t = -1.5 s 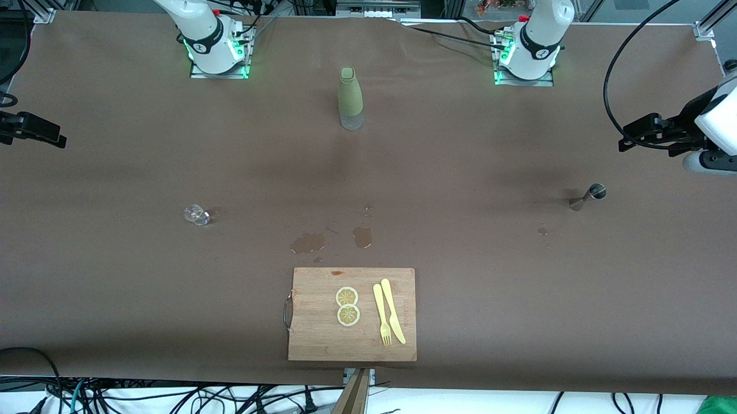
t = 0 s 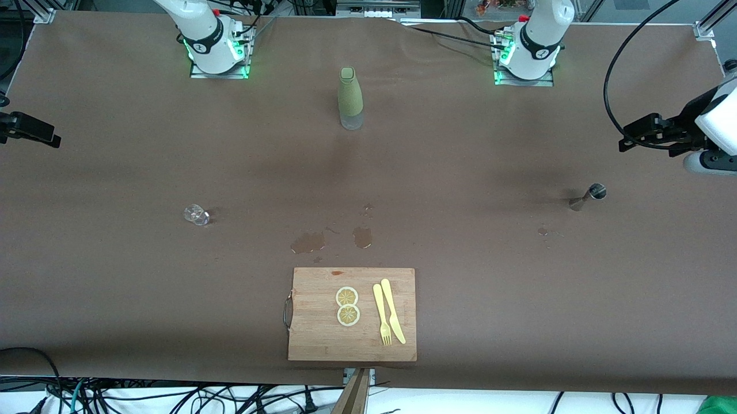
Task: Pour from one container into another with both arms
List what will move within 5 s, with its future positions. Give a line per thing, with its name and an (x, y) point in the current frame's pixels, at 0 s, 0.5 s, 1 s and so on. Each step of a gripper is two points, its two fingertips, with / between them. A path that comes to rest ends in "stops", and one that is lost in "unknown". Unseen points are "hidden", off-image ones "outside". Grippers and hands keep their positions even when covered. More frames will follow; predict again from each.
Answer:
robot's right gripper: (6, 139)/(56, 143) (5, 138)/(54, 143) (5, 138)/(54, 143) (4, 138)/(54, 143) (1, 139)/(49, 144) (13, 145)/(59, 149) (24, 149)/(70, 153) (33, 148)/(78, 150) (42, 165)/(84, 150) (52, 180)/(88, 157) (68, 194)/(96, 168)

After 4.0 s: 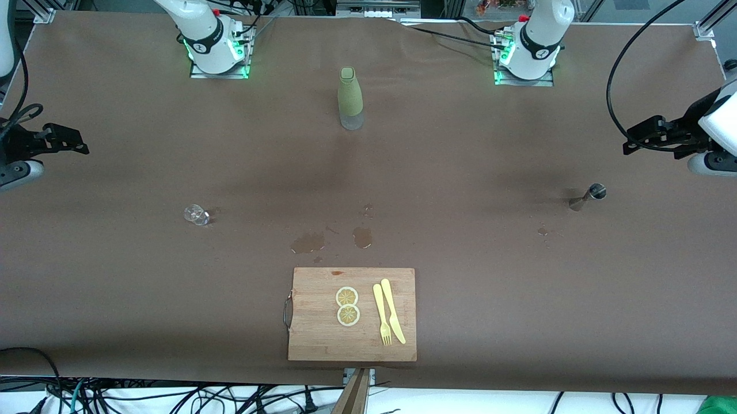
robot's left gripper: (626, 149)/(673, 153) (626, 149)/(673, 153) (626, 149)/(672, 153) (626, 150)/(673, 153) (629, 152)/(676, 155) (657, 161)/(703, 171) (678, 182)/(710, 207) (658, 192)/(671, 224) (633, 193)/(636, 224) (602, 187)/(603, 215) (591, 185)/(592, 211)
robot's right gripper: (43, 166)/(84, 150) (52, 180)/(89, 157) (68, 194)/(96, 168) (91, 205)/(113, 177) (111, 215)/(127, 185) (116, 216)/(130, 185) (133, 221)/(144, 189) (148, 230)/(155, 199) (162, 237)/(167, 205) (176, 240)/(179, 209) (183, 237)/(184, 206)

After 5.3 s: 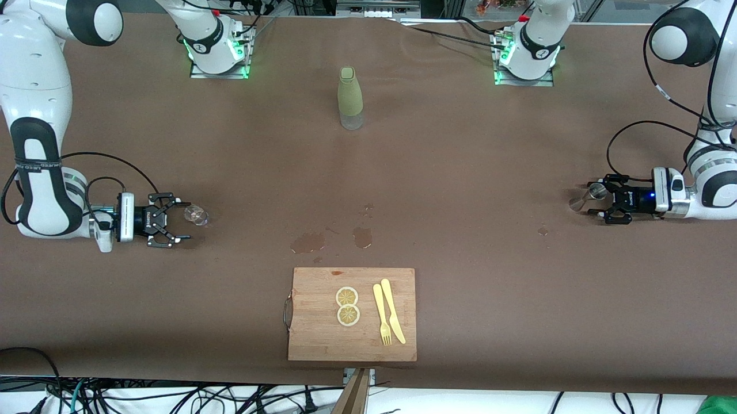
small clear glass: (197, 215) (197, 215) (197, 215) (197, 215) (199, 215) (201, 219) (202, 223) (206, 239) (216, 257) (241, 264) (260, 265)
metal jigger: (588, 197) (588, 197) (588, 197) (588, 200) (590, 206) (533, 219) (464, 234) (397, 230) (352, 229) (322, 231) (308, 233)
robot's left gripper: (588, 186)/(588, 211) (581, 189)/(582, 207) (580, 191)/(580, 204) (581, 199)/(581, 206) (583, 204)/(583, 210) (547, 224)/(547, 231) (465, 239)/(464, 247) (396, 232)/(395, 239) (349, 224)/(349, 231) (323, 230)/(325, 238) (313, 231)/(315, 238)
robot's right gripper: (190, 235)/(190, 205) (199, 231)/(199, 202) (205, 230)/(204, 201) (210, 228)/(210, 199) (215, 225)/(215, 202) (219, 221)/(219, 208) (224, 224)/(225, 216) (226, 242)/(226, 234) (232, 262)/(232, 252) (258, 269)/(259, 260) (275, 268)/(276, 259)

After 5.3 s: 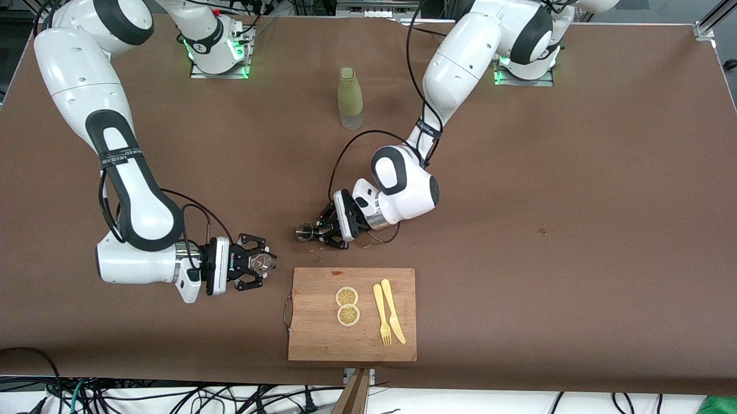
small clear glass: (264, 263) (270, 256) (274, 249) (277, 247) (282, 245) (287, 243) (289, 242) (288, 241) (288, 241) (288, 240) (269, 244)
metal jigger: (305, 233) (303, 238) (303, 240) (304, 240) (303, 240) (303, 240) (303, 240) (303, 240) (302, 240) (302, 240) (310, 249)
robot's right gripper: (278, 266)/(279, 257) (282, 258)/(282, 249) (289, 253)/(288, 244) (288, 248)/(287, 239) (293, 244)/(292, 235) (292, 245)/(291, 235) (291, 244)/(290, 235) (288, 246)/(288, 236) (292, 244)/(291, 235) (292, 245)/(291, 235) (284, 248)/(283, 238)

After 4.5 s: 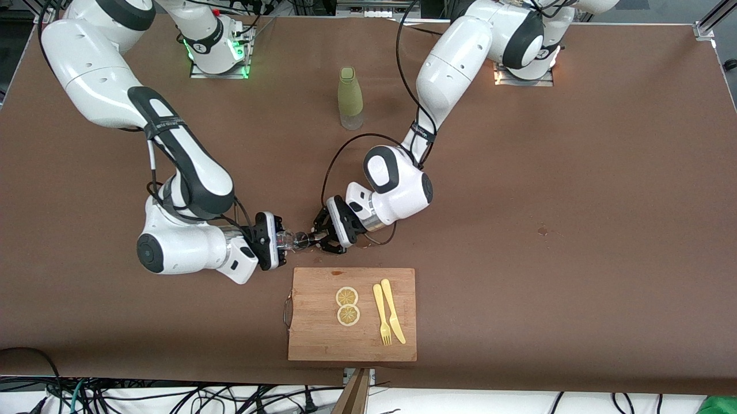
small clear glass: (288, 240) (268, 244) (248, 249) (226, 248) (204, 246) (193, 240) stops
metal jigger: (302, 240) (310, 249) (319, 258) (381, 244) (458, 225) (512, 216) (521, 220) (522, 223) stops
robot's left gripper: (307, 238)/(309, 244) (308, 239)/(310, 245) (318, 255)/(320, 262) (373, 260)/(373, 268) (455, 223)/(452, 230) (510, 212)/(507, 217) (516, 218)/(514, 224) (513, 222)/(511, 227) (515, 223)/(513, 228) (521, 221)/(516, 235) (535, 223)/(527, 248)
robot's right gripper: (291, 245)/(290, 235) (284, 249)/(283, 239) (266, 252)/(264, 242) (243, 250)/(242, 240) (219, 252)/(220, 242) (213, 247)/(215, 238) (210, 246)/(213, 235) (198, 255)/(205, 226) (163, 258)/(171, 227) (121, 268)/(128, 235) (101, 270)/(113, 240)

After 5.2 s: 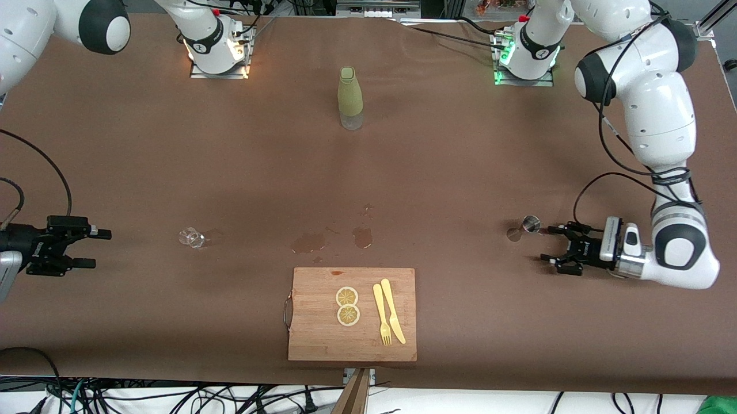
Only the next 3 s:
robot's left gripper: (548, 231)/(542, 257) (596, 239)/(590, 270) (648, 198)/(654, 238) (659, 164)/(688, 202) (628, 143)/(673, 165) (600, 137)/(647, 143) (609, 139)/(656, 145)
robot's right gripper: (96, 262)/(111, 236) (75, 221)/(103, 209) (59, 172)/(100, 170) (62, 123)/(106, 123) (64, 132)/(108, 132) (45, 124)/(93, 125) (54, 128)/(101, 130)

